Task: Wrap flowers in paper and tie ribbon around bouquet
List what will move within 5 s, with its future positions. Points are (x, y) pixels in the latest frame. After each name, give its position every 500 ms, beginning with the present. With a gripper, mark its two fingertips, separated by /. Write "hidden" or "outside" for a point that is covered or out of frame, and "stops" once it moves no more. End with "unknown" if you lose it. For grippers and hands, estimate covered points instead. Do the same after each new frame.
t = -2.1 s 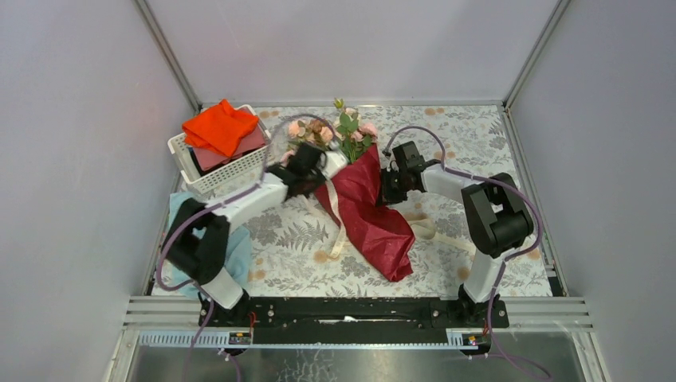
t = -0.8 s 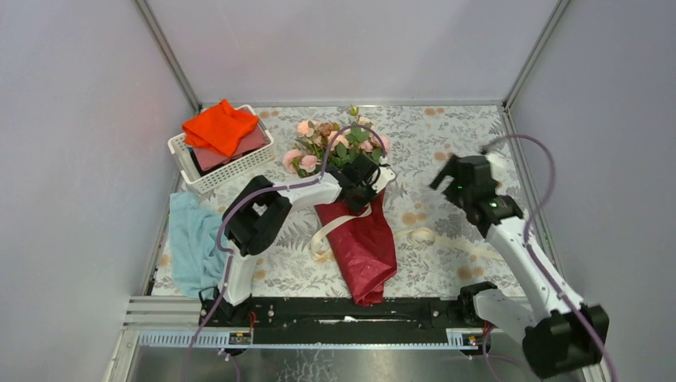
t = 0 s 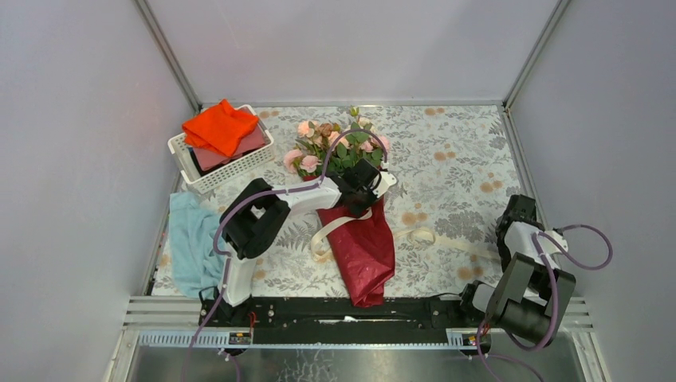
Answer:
cream ribbon: (382, 232) (382, 232) (406, 175) (371, 213) (342, 216) (347, 214) (360, 221) (357, 218) stops
robot's left gripper: (361, 210)/(361, 210) (361, 210)/(361, 210) (360, 211)/(360, 211) (354, 202)/(354, 202) (338, 180)/(338, 180) (338, 168)/(338, 168) (353, 196)/(353, 196) (351, 181)/(351, 181) (342, 161)/(356, 184) (339, 188)/(342, 214) (334, 208)/(335, 211)
robot's right gripper: (508, 243)/(512, 270) (507, 238)/(507, 238) (490, 59)/(490, 59) (372, 177)/(372, 177) (343, 228)/(343, 228) (323, 200)/(323, 200) (313, 206)/(318, 203) (348, 184)/(362, 185) (375, 188)/(385, 191) (364, 200)/(370, 201) (364, 210)/(368, 211)

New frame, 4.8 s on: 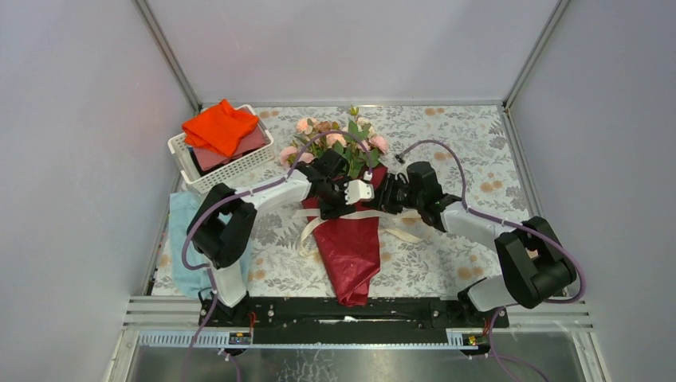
cream ribbon: (355, 219) (350, 215) (345, 211) (341, 208) (338, 206) (336, 206) (335, 207) (333, 209) (333, 210) (334, 210) (338, 211)
robot's left gripper: (334, 201)/(336, 217) (334, 206)/(334, 206) (341, 191)/(341, 191) (344, 193)/(344, 193) (343, 190)/(343, 190) (340, 187)/(340, 187) (330, 182)/(330, 182) (320, 184)/(333, 208) (279, 208)/(287, 232) (299, 202)/(300, 225) (293, 211)/(293, 211)
robot's right gripper: (363, 204)/(366, 205) (356, 219)/(357, 219) (351, 224)/(354, 225) (342, 198)/(354, 199) (333, 187)/(346, 186) (337, 194)/(339, 194) (345, 198)/(345, 198) (352, 213)/(352, 213) (354, 214)/(354, 214) (354, 212)/(354, 212) (362, 210)/(362, 210)

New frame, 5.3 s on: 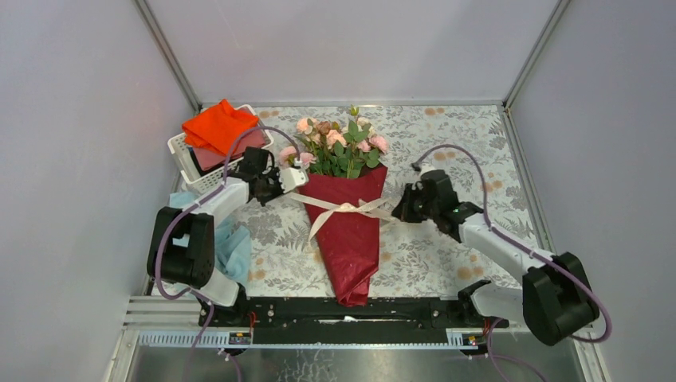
flower bouquet in red paper: (341, 197) (342, 197) (344, 194) (344, 193) (344, 193) (344, 191) (343, 180) (341, 169) (332, 165) stops
cream ribbon: (341, 211) (345, 220) (340, 224) (354, 228) (360, 229) (357, 227) (353, 213) (347, 201) (336, 201) (331, 203) (325, 208)
robot's left gripper: (274, 194)/(274, 194) (221, 200)/(221, 200) (177, 210)/(177, 210) (264, 183)/(273, 207) (299, 217)/(299, 244) (314, 210)/(315, 238) (311, 224)/(311, 224) (248, 208)/(248, 208) (234, 208)/(234, 208) (298, 157)/(298, 157) (308, 192)/(308, 192)
robot's right gripper: (393, 213)/(393, 213) (448, 208)/(448, 208) (468, 209)/(468, 209) (408, 193)/(435, 194) (404, 249)/(408, 223) (399, 238)/(400, 223) (408, 217)/(408, 217) (435, 190)/(435, 190) (431, 193)/(431, 193) (367, 171)/(367, 171) (351, 204)/(351, 204)

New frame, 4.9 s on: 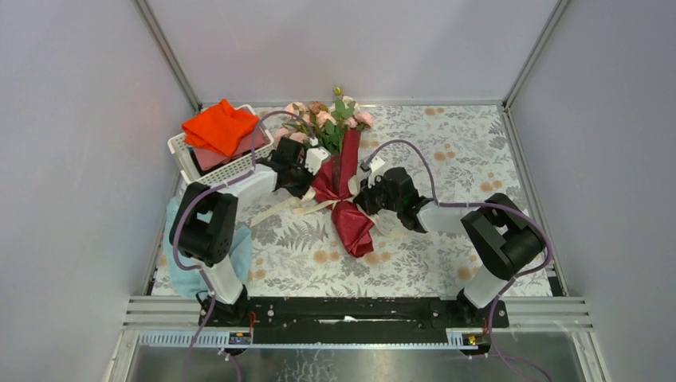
flower bouquet in red paper: (332, 166) (331, 187) (330, 191) (327, 192) (327, 192) (327, 192) (328, 192) (330, 191) (332, 190) (337, 189) (345, 187)
cream ribbon: (325, 206) (324, 224) (329, 225) (322, 207) (322, 207) (322, 207) (321, 214) (321, 217) (320, 216) (319, 212) (321, 207)
robot's left gripper: (307, 191)/(307, 191) (302, 178)/(314, 200) (331, 238)/(329, 258) (332, 249)/(327, 267) (337, 250)/(332, 267) (343, 238)/(335, 264) (328, 195)/(331, 222) (340, 201)/(341, 204) (331, 188)/(331, 188) (338, 189)/(338, 189) (347, 189)/(347, 189)
robot's right gripper: (354, 200)/(354, 200) (328, 231)/(328, 231) (339, 218)/(339, 218) (322, 185)/(322, 185) (329, 179)/(329, 179) (338, 179)/(338, 179) (338, 184)/(338, 184) (337, 189)/(337, 189) (335, 205)/(343, 192) (319, 245)/(322, 240) (335, 247)/(339, 243)

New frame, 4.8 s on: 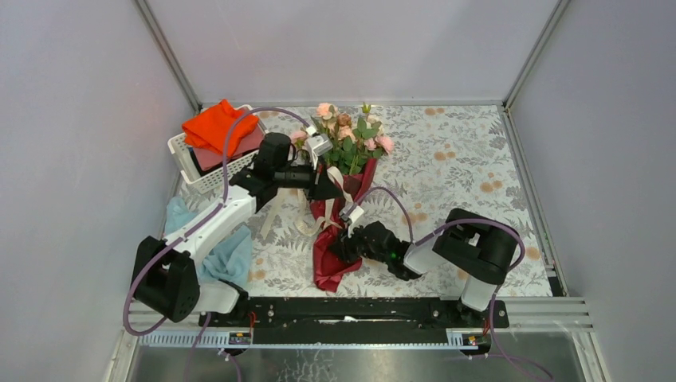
flower bouquet in red paper: (341, 187) (345, 188) (345, 189) (345, 189) (344, 189) (344, 187) (342, 172) stops
cream ribbon: (319, 210) (324, 210) (328, 214) (337, 216) (350, 217) (359, 213) (375, 206) (373, 205) (361, 210) (345, 217) (329, 224)
robot's left gripper: (344, 193)/(344, 193) (345, 188)/(345, 188) (343, 190)/(343, 190) (336, 191)/(342, 207) (312, 225)/(310, 252) (295, 219)/(295, 219) (269, 212)/(269, 212) (263, 210)/(263, 210) (320, 193)/(320, 193) (327, 211)/(327, 211) (326, 210)/(326, 210)
robot's right gripper: (329, 247)/(333, 243) (335, 259)/(342, 244) (349, 215)/(368, 190) (354, 189)/(354, 189) (362, 182)/(362, 182) (420, 173)/(420, 173) (472, 196)/(472, 196) (470, 208)/(470, 208) (390, 189)/(395, 189) (375, 221)/(400, 209) (328, 222)/(335, 201)

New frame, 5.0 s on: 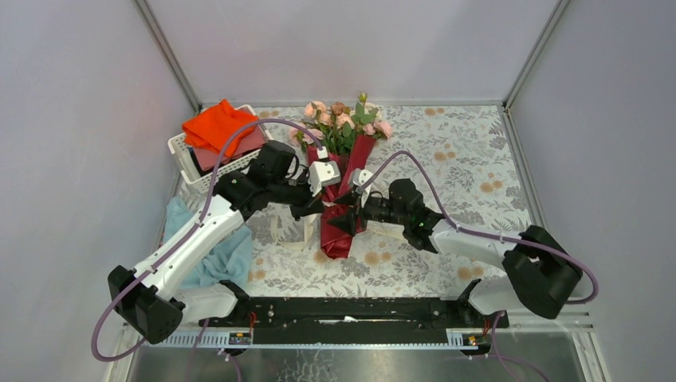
robot's left gripper: (326, 210)/(326, 210) (324, 213)/(325, 215) (295, 216)/(303, 239) (324, 211)/(328, 238) (332, 218)/(336, 244) (328, 209)/(334, 228) (337, 218)/(337, 218) (337, 215)/(337, 215) (336, 214)/(336, 214) (336, 214)/(336, 214) (338, 221)/(338, 221)
robot's right gripper: (327, 221)/(333, 202) (325, 205)/(325, 205) (327, 214)/(327, 214) (326, 217)/(326, 217) (326, 215)/(326, 215) (328, 216)/(328, 216) (331, 212)/(331, 212) (361, 195)/(377, 186) (362, 232)/(377, 225) (379, 217)/(379, 217) (346, 175)/(346, 175)

